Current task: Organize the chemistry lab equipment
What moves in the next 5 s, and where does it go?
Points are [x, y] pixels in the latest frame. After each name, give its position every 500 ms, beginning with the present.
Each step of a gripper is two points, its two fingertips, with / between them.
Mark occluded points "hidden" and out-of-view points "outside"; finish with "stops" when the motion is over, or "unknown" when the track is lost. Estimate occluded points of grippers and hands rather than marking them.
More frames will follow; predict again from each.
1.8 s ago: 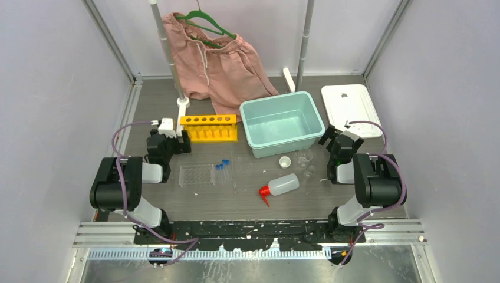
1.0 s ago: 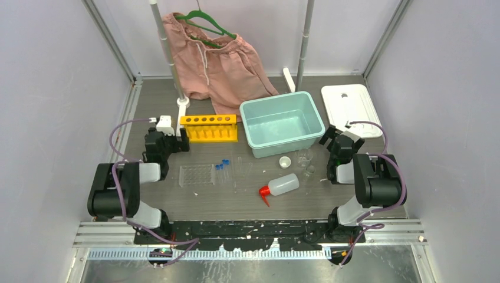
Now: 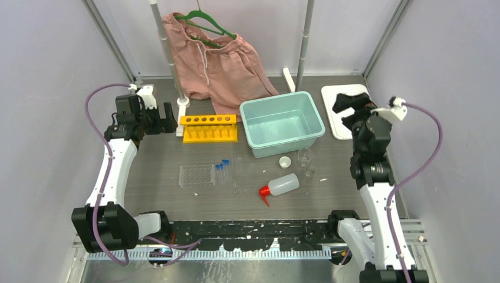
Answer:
long glass test tube: [234, 174] [234, 174] [234, 174] [234, 174] [234, 174] [233, 174] [222, 168] [207, 157] [191, 147] [187, 144] [186, 144]
robot's left gripper: [153, 125]/[176, 124] [154, 130]/[177, 129] [152, 132]/[175, 130] [152, 135]/[174, 134] [150, 134]/[173, 133] [150, 135]/[173, 135] [158, 135]/[179, 137] [176, 141]/[190, 146] [187, 143]/[192, 145] stops
robot's right gripper: [338, 95]/[355, 110] [256, 113]/[280, 117] [221, 140]/[242, 138] [225, 152]/[236, 151] [227, 154]/[234, 153] [228, 154]/[232, 153] [226, 144]/[230, 143] [195, 113]/[200, 113] [184, 112]/[189, 113] [177, 116]/[192, 116] [183, 127]/[191, 127]

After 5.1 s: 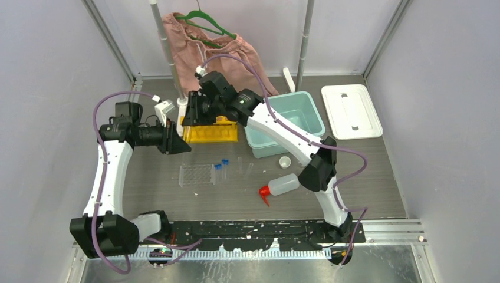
long glass test tube: [186, 144] [198, 130] [205, 121] [205, 120] [203, 121] [202, 121] hidden hidden hidden hidden [205, 124]
robot's left gripper: [189, 146]/[191, 148] [183, 142]/[193, 147] [171, 141]/[185, 141] [164, 143]/[182, 141] [162, 144]/[181, 141] [161, 144]/[180, 141] [158, 145]/[177, 142] [157, 145]/[176, 142] [157, 145]/[176, 141] [155, 143]/[174, 140] [153, 144]/[173, 143]
robot's right gripper: [184, 124]/[190, 124] [189, 120]/[193, 120] [209, 98]/[214, 96] [197, 90]/[202, 89] [197, 99]/[202, 97] [196, 99]/[200, 97] [196, 105]/[200, 103] [198, 109]/[202, 107] [199, 114]/[208, 110] [208, 114]/[229, 110] [230, 158]/[242, 156]

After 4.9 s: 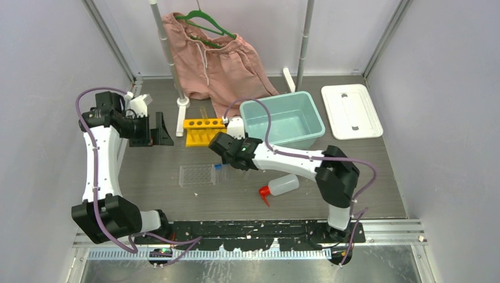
short glass test tube: [241, 166] [241, 166] hidden hidden hidden hidden [173, 136] [174, 140] [176, 143] [178, 144] hidden
robot's left gripper: [153, 144]/[173, 142] [151, 147]/[172, 148] [154, 152]/[174, 153] [156, 152]/[176, 153] [168, 149]/[181, 150] [175, 147]/[184, 149] [178, 148]/[182, 148] [178, 149]/[180, 149] [178, 154]/[180, 155] [174, 152]/[183, 158] [166, 150]/[182, 150]
robot's right gripper: [229, 155]/[242, 153] [234, 161]/[244, 160] [235, 165]/[243, 164] [236, 165]/[239, 164] [215, 143]/[218, 143] [178, 138]/[181, 138] [171, 138]/[174, 138] [169, 136]/[180, 137] [171, 137]/[178, 137] [174, 136]/[177, 136] [194, 124]/[197, 123]

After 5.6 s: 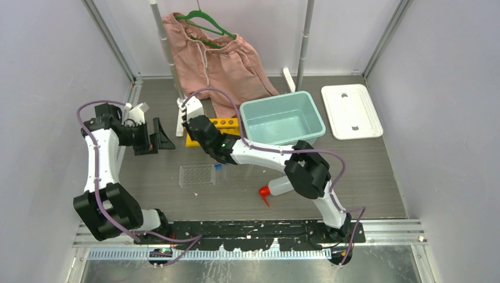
robot's right gripper: [189, 122]/[192, 120] [191, 122]/[194, 121] [191, 123]/[194, 122] [192, 125]/[195, 124] [193, 128]/[196, 126] [189, 134]/[197, 129] [207, 139]/[219, 136] [238, 172]/[246, 171] [244, 175]/[254, 173] [240, 172]/[248, 171] [238, 170]/[246, 169]

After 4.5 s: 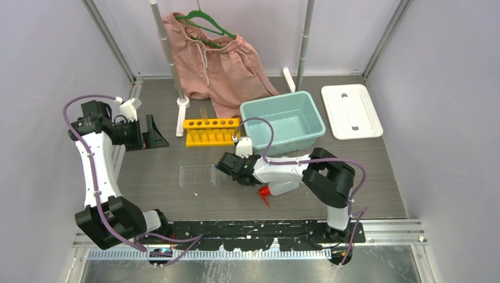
short glass test tube: hidden hidden hidden hidden hidden hidden hidden [171, 136] [173, 139] [176, 141] [184, 136]
robot's left gripper: [150, 146]/[168, 143] [150, 146]/[168, 143] [150, 146]/[168, 143] [152, 146]/[169, 143] [162, 143]/[174, 142] [169, 143]/[176, 143] [172, 143]/[175, 143] [174, 146]/[175, 146] [178, 150]/[178, 150] [179, 150]/[180, 151] [170, 147]/[183, 149]
robot's right gripper: [240, 172]/[249, 171] [238, 170]/[246, 169] [236, 164]/[244, 164] [238, 162]/[239, 162] [201, 128]/[202, 129] [171, 133]/[172, 133] [165, 130]/[167, 131] [165, 129]/[177, 131] [167, 129]/[175, 130] [171, 133]/[174, 134] [192, 124]/[195, 124]

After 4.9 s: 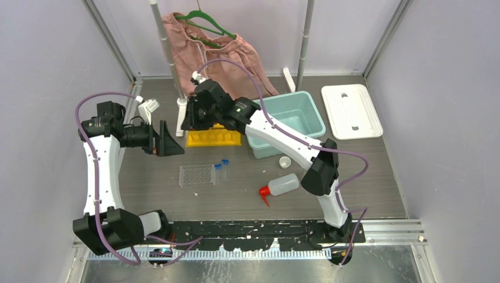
short glass test tube: [184, 136] hidden hidden hidden hidden hidden hidden hidden [218, 133] hidden hidden
blue-capped tube: [227, 170] [227, 170] [227, 170] [227, 170] [227, 170] [227, 170] [227, 170] [227, 170] [227, 170] [226, 164] [195, 148]
robot's left gripper: [172, 147]/[184, 150] [164, 146]/[180, 145] [163, 147]/[180, 145] [163, 148]/[180, 146] [163, 149]/[180, 147] [163, 149]/[179, 147] [162, 148]/[179, 147] [161, 149]/[178, 149] [160, 150]/[178, 149] [161, 150]/[178, 150] [169, 151]/[183, 151]
robot's right gripper: [183, 127]/[186, 127] [220, 120]/[223, 119] [217, 114]/[220, 113] [219, 120]/[221, 119] [219, 123]/[221, 122] [216, 126]/[225, 123] [220, 132]/[227, 131] [227, 166]/[230, 165] [226, 168]/[231, 167] [230, 164]/[231, 163] [196, 138]/[198, 138]

